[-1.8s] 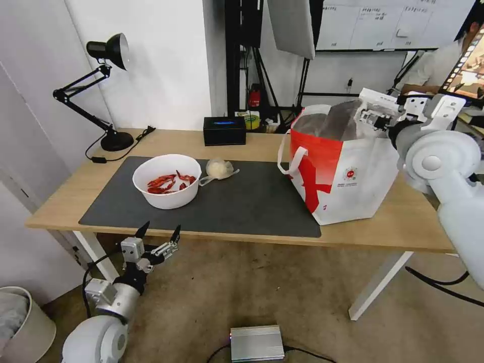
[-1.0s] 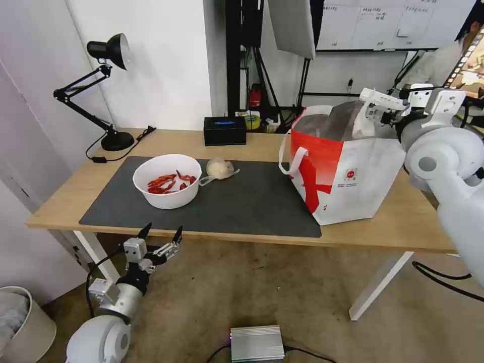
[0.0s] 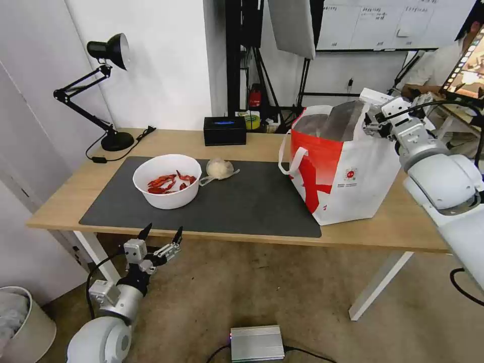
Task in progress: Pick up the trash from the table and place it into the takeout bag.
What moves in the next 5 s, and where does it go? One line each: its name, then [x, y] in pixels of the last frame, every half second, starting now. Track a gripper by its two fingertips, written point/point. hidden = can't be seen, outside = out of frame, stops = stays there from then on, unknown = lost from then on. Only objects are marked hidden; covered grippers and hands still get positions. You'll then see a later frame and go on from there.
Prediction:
robot's left gripper: [150, 226]/[182, 228] [149, 227]/[181, 229] [149, 225]/[181, 227] [148, 224]/[180, 226] [145, 225]/[178, 226] [145, 223]/[178, 225] [145, 223]/[177, 225] [145, 225]/[177, 226] [143, 224]/[176, 226] [141, 227]/[174, 228] [139, 230]/[172, 230]
robot's right gripper: [412, 90]/[368, 114] [392, 122]/[353, 122] [389, 112]/[352, 107] [384, 116]/[343, 116] [385, 170]/[343, 171] [374, 201]/[334, 200] [358, 217]/[319, 216] [348, 220]/[310, 220] [347, 220]/[309, 219] [328, 205]/[293, 207] [304, 187]/[273, 190]

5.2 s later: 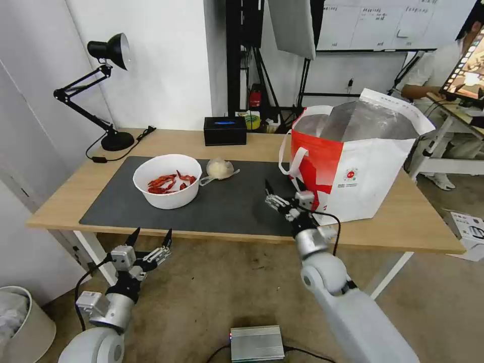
small knotted plastic bag of beige food: [219, 170] [219, 170] [219, 170] [219, 170] [219, 170] [218, 170] [219, 170] [222, 169] [221, 169] [223, 166] [233, 168]
robot's right gripper: [296, 179]/[267, 182] [272, 170]/[244, 173] [251, 149]/[223, 152] [245, 143]/[218, 147] [238, 148]/[213, 153] [238, 157]/[214, 163] [238, 163]/[216, 169] [232, 165]/[222, 168] [227, 170]/[227, 170] [227, 162]/[227, 162] [239, 166]/[239, 166]

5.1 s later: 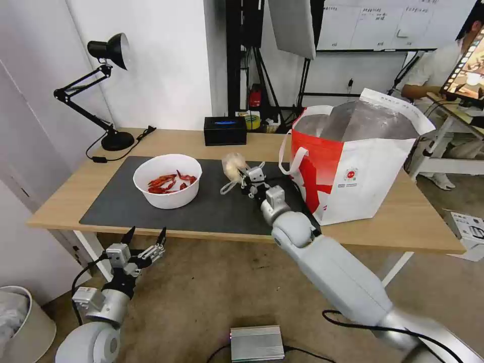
small knotted plastic bag of beige food: [235, 169] [273, 161] [311, 153] [345, 142] [362, 120] [378, 97] [379, 98] [371, 111] hidden hidden hidden
robot's left gripper: [133, 229]/[165, 229] [135, 229]/[167, 229] [143, 227]/[175, 228] [140, 228]/[173, 229] [137, 228]/[170, 229] [136, 228]/[170, 230] [137, 225]/[171, 227] [136, 223]/[169, 225] stops
robot's right gripper: [239, 167]/[239, 167] [270, 181]/[270, 181] [293, 183]/[293, 183] [355, 138]/[355, 138] [403, 89]/[403, 89] [399, 76]/[398, 76] [381, 106]/[381, 106] [377, 113]/[372, 112] [385, 106]/[362, 98] [377, 73]/[341, 71] [355, 106]/[318, 111]

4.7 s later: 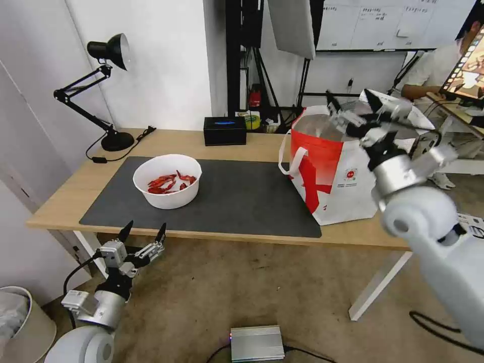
robot's left gripper: [131, 223]/[165, 225] [132, 223]/[166, 224] [135, 222]/[169, 223] [141, 221]/[173, 223] [142, 221]/[174, 222] [138, 223]/[171, 224] [141, 221]/[174, 222] [133, 191]/[166, 191] [127, 167]/[159, 167] [127, 161]/[157, 160] [130, 160]/[158, 159]
robot's right gripper: [367, 88]/[330, 90] [348, 124]/[311, 129] [341, 173]/[305, 176] [339, 204]/[301, 206] [336, 224]/[298, 225] [335, 229]/[297, 231] stops

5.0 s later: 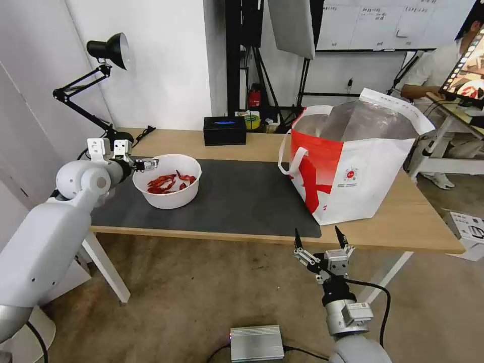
white bowl of crayfish shells: [167, 181] [167, 181] [169, 182] [175, 186] [183, 192] [199, 198] [230, 194] [273, 183] [315, 172] [357, 160] [399, 149]
robot's left gripper: [130, 160]/[158, 159] [129, 168]/[157, 167] [137, 175]/[159, 175] [150, 177]/[157, 177] [158, 178]/[158, 178] [170, 178]/[170, 178] [209, 175]/[209, 175] [246, 157]/[246, 157] [278, 144]/[278, 144] [308, 135]/[308, 135] [348, 120]/[348, 120]

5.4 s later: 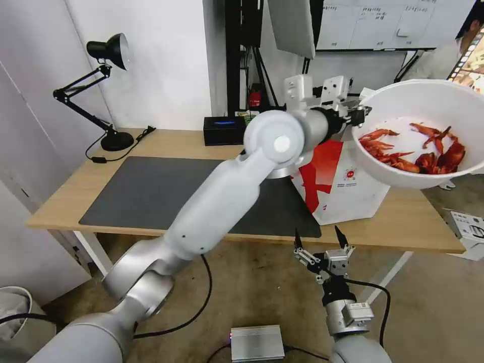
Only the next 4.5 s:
white bowl of crayfish shells: [423, 134] [408, 110] [403, 96] [390, 91] [375, 87] [350, 108] [339, 121] hidden hidden hidden
robot's left gripper: [371, 108]/[371, 108] [354, 91]/[354, 91] [348, 79]/[348, 79] [341, 76]/[341, 76] [326, 73]/[326, 73] [306, 97]/[307, 97] [301, 111]/[301, 111] [296, 114]/[312, 111] [297, 112]/[332, 106] [294, 97]/[329, 100]

